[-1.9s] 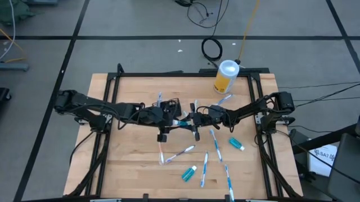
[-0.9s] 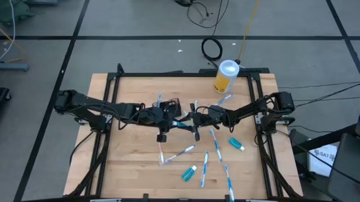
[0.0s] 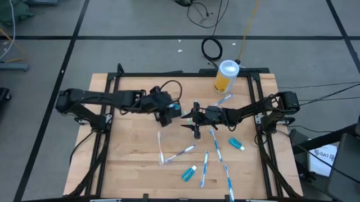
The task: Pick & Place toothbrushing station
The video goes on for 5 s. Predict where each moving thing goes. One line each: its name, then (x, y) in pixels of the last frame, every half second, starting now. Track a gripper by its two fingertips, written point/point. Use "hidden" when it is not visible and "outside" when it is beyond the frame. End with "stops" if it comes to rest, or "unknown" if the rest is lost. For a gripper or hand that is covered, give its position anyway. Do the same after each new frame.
robot's left gripper: (173, 103)/(174, 107) (163, 97)/(165, 100) (157, 99)/(160, 102) (166, 98)/(168, 101) (163, 99)/(164, 102) (164, 104)/(166, 107) (166, 104)/(168, 107) (165, 105)/(166, 108) (164, 105)/(166, 108) (167, 109)/(167, 112) (165, 103)/(166, 105)

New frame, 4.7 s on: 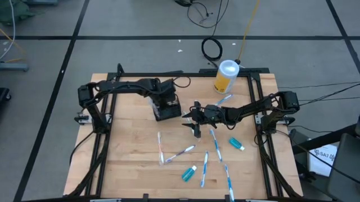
robot's left gripper: (166, 107)/(167, 110) (165, 103)/(166, 106) (162, 103)/(163, 106) (164, 105)/(165, 108) (164, 105)/(165, 108) (163, 104)/(166, 110) (164, 100)/(166, 106) (161, 96)/(162, 103) (153, 106)/(155, 112) (148, 112)/(148, 119) (147, 114)/(147, 121)

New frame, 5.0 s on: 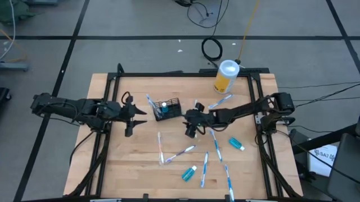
green wrapped toothbrush: (196, 114) (196, 114) (197, 115) (198, 114) (195, 108) (185, 97) (180, 94) (178, 94) stops
green wrapped toothbrush: (191, 125) (191, 125) (194, 124) (196, 121) (196, 116) (196, 109) (200, 112) stops
robot's right gripper: (183, 122)/(185, 116) (185, 119)/(188, 114) (190, 120)/(192, 116) (188, 118)/(189, 118) (187, 105)/(187, 105) (173, 91)/(174, 90) (170, 84)/(171, 84) (167, 87)/(167, 87) stops

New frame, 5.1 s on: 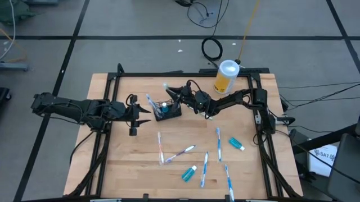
green wrapped toothbrush: (176, 96) (174, 96) (173, 95) (172, 95) (172, 94) (170, 93) (167, 89) (172, 88) (172, 88) (172, 94) (172, 97)
robot's right gripper: (166, 90)/(168, 88) (166, 89)/(169, 85) (166, 84)/(170, 78) (166, 90)/(170, 85) (166, 89)/(168, 87) (165, 86)/(165, 86) (161, 86)/(161, 86) (172, 81)/(172, 81) (171, 81)/(171, 81) (169, 88)/(169, 88) (171, 92)/(171, 92)

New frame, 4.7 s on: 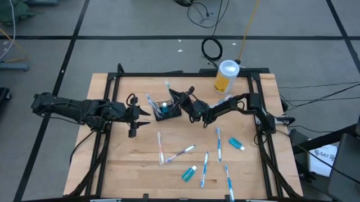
green wrapped toothbrush: (200, 112) (200, 112) (200, 112) (200, 112) (200, 112) (200, 112) (200, 112) (200, 112) (200, 112) (200, 107) (191, 94)
robot's right gripper: (170, 89)/(170, 89) (171, 93)/(171, 93) (170, 97)/(174, 93) (173, 105)/(178, 99) (184, 112)/(188, 106) (190, 112)/(193, 106) (192, 109)/(195, 104) (194, 106)/(195, 105) (193, 107)/(194, 106) (192, 100)/(192, 99) (184, 86)/(184, 86)

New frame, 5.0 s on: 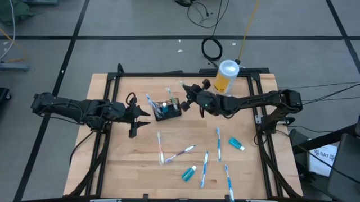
green wrapped toothbrush: (191, 94) (178, 98) (176, 99) (173, 100) (173, 100) (172, 103) (172, 103) (171, 103) (171, 104) (171, 103) (173, 102)
robot's right gripper: (184, 86)/(184, 86) (170, 91)/(170, 90) (164, 94)/(165, 94) (166, 91)/(167, 91) (167, 92)/(168, 92) (168, 97)/(168, 96) (169, 100)/(170, 98) (166, 102)/(170, 96) (163, 101)/(166, 95) (165, 97)/(166, 95) (169, 94)/(170, 93)

